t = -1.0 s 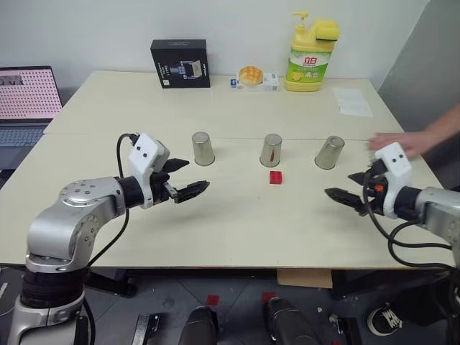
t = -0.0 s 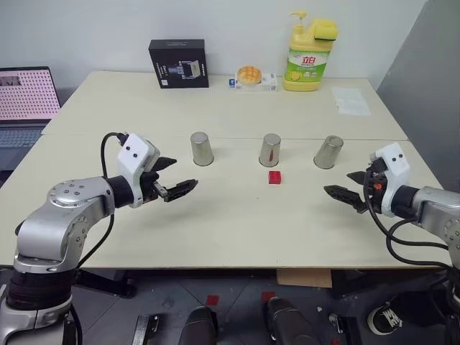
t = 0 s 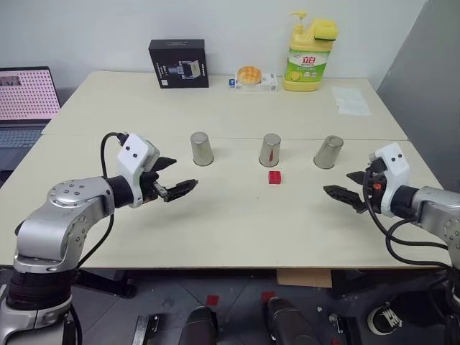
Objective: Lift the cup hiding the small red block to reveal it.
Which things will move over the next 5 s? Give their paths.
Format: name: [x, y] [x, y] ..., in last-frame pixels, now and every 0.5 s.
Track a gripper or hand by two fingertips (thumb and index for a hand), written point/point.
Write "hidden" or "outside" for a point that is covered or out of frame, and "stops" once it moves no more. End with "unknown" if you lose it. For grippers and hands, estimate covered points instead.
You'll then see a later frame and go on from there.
small red block: [275, 178] [275, 178] [275, 178] hidden hidden hidden hidden hidden hidden hidden [337, 164]
steel cup: [270, 150] [270, 150] [270, 138] [275, 168] [286, 152] [341, 158] [341, 158] [341, 158] [341, 158] [340, 155] [364, 141]
steel cup: [328, 152] [328, 152] [328, 152] [330, 152] [325, 151] [280, 152] stops
left gripper: [178, 160]/[198, 181] [175, 160]/[197, 181] [174, 159]/[195, 180] [172, 159]/[193, 180] [171, 157]/[192, 179] [180, 159]/[201, 181] [231, 165]/[248, 193] [271, 164]/[288, 194] [279, 163]/[297, 192] [279, 162]/[297, 190] [267, 163]/[284, 191]
right gripper: [346, 175]/[323, 188] [345, 173]/[322, 186] [344, 173]/[321, 186] [343, 173]/[320, 185] [342, 173]/[319, 185] [344, 174]/[321, 186] [354, 178]/[329, 188] [355, 162]/[331, 172] [353, 156]/[328, 164] [350, 152]/[330, 157] [373, 138]/[352, 143]
hand on the left: outside [375, 111]/[365, 103] [297, 134]/[279, 134] [298, 172]/[274, 174] [348, 146]/[326, 147] [352, 153]/[334, 151] outside outside outside outside outside
hand on the right: outside outside outside [348, 152]/[329, 162] [287, 148]/[267, 155] [324, 150]/[309, 164] [432, 167]/[432, 177] outside outside outside outside

